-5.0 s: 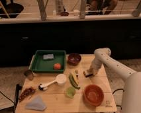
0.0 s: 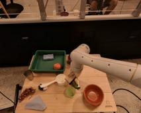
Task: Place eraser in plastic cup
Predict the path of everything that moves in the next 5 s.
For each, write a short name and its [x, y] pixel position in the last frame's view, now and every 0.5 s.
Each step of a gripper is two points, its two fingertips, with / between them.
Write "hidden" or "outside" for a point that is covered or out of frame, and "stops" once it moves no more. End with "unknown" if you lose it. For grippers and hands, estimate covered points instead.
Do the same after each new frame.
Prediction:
striped eraser: [72, 80] [71, 81] [70, 82] [68, 83] [67, 84] [66, 85] [65, 85] [64, 86] [63, 87] [62, 88] [61, 88]
robot's right gripper: [75, 75]/[74, 75] [71, 79]/[70, 78] [69, 80]/[68, 79] [66, 82]/[65, 81] [66, 83]/[65, 83] [66, 85]/[65, 85] [68, 86]/[65, 86] [70, 88]/[63, 86] [73, 88]/[62, 86] [77, 89]/[61, 85] [78, 89]/[62, 85]

